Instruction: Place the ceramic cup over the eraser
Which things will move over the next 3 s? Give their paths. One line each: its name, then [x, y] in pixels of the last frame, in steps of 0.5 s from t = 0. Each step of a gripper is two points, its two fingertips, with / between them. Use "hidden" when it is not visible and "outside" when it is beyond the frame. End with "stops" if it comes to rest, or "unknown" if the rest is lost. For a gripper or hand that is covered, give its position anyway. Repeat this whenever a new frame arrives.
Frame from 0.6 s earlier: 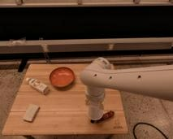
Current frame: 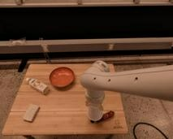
white ceramic cup: [95, 112] [89, 113] [82, 114] [75, 115] stops
dark red oblong item: [104, 117] hidden hidden hidden [154, 133] [164, 136] [156, 135]
robot gripper: [87, 105]/[102, 108] [84, 104]/[105, 109] [82, 102]/[108, 110] [79, 101]/[111, 111] [78, 100]/[110, 110] [77, 100]/[109, 108] [76, 100]/[109, 107]

